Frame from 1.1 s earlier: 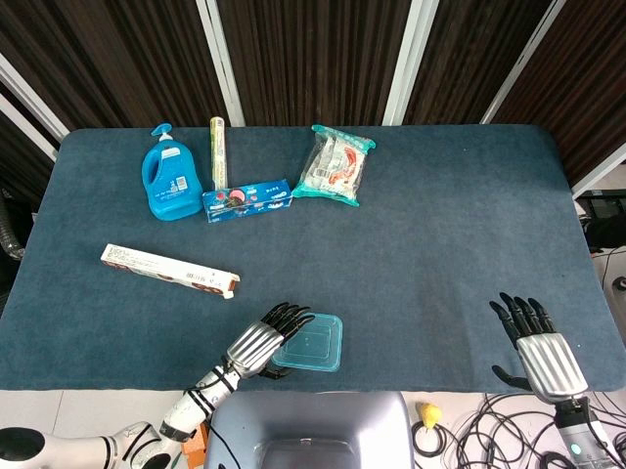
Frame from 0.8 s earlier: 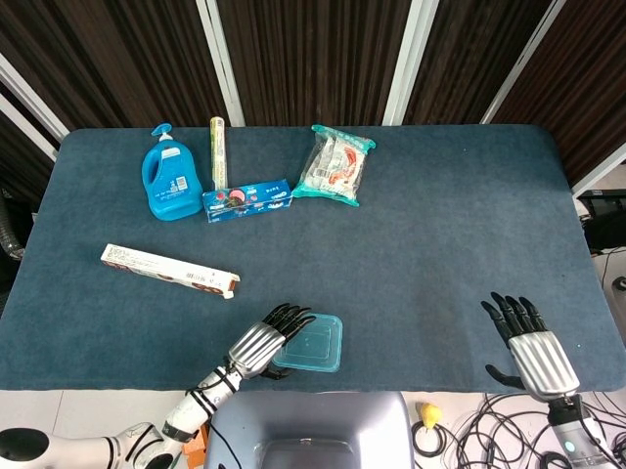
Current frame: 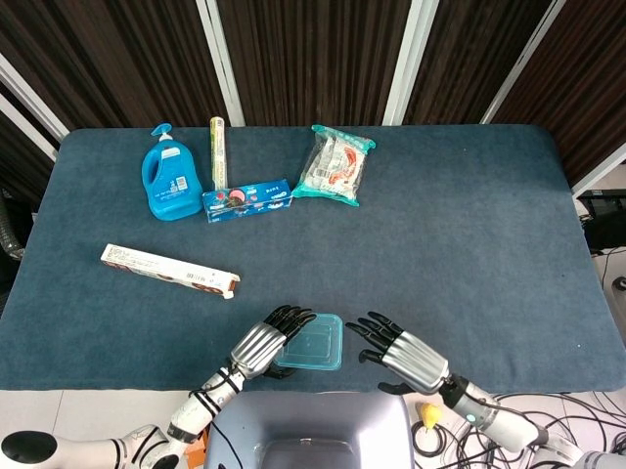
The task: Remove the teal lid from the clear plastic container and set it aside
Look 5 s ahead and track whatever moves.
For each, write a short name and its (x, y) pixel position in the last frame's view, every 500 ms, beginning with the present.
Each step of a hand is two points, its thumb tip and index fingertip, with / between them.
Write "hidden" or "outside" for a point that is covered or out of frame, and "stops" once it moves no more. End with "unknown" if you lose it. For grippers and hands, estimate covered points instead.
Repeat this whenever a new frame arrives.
right robot hand: (379, 386)/(360, 360) (351, 377)/(340, 361) (338, 371)/(331, 356) (332, 372)/(327, 357) (331, 372)/(326, 356) (331, 370)/(326, 354) (330, 368)/(327, 352) (330, 366)/(325, 350) (333, 369)/(321, 350) (333, 371)/(322, 356) (338, 372)/(324, 356)

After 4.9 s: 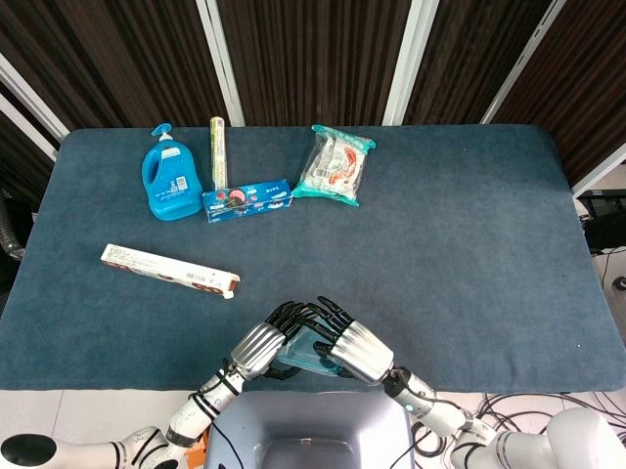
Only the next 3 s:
teal plastic lid: (313, 343) (320, 335) (364, 289) (389, 294) (398, 299) stops
left robot hand: (300, 368)/(311, 313) (294, 354)/(309, 301) (265, 318)/(273, 265) (246, 316)/(254, 264) (225, 317)/(234, 266) (163, 332)/(169, 280) (97, 348)/(95, 295)
right robot hand: (337, 373)/(324, 357) (339, 368)/(324, 355) (383, 329)/(369, 309) (399, 326)/(388, 306) (414, 340)/(393, 285) (479, 356)/(481, 292) (549, 362)/(577, 295)

